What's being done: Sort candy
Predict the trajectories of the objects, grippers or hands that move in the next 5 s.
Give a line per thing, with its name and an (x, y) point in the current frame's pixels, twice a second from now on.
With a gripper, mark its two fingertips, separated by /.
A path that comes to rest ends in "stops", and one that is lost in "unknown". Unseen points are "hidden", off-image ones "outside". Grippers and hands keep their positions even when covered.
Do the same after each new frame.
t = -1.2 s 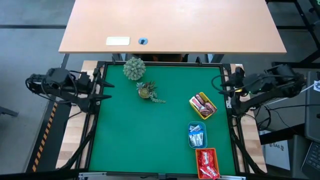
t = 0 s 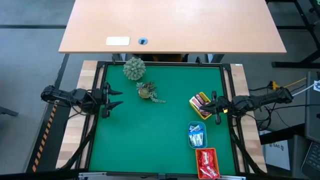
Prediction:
robot's left gripper: (123, 94)/(123, 102) (125, 93)/(126, 100) (126, 94)/(127, 101) (126, 94)/(127, 101) (126, 94)/(127, 101) (126, 94)/(127, 101) (126, 94)/(127, 101) (127, 96)/(127, 103) (127, 101)/(127, 102) stops
robot's right gripper: (200, 108)/(200, 108) (198, 109)/(198, 109) (197, 105)/(197, 105) (200, 103)/(200, 103) stops

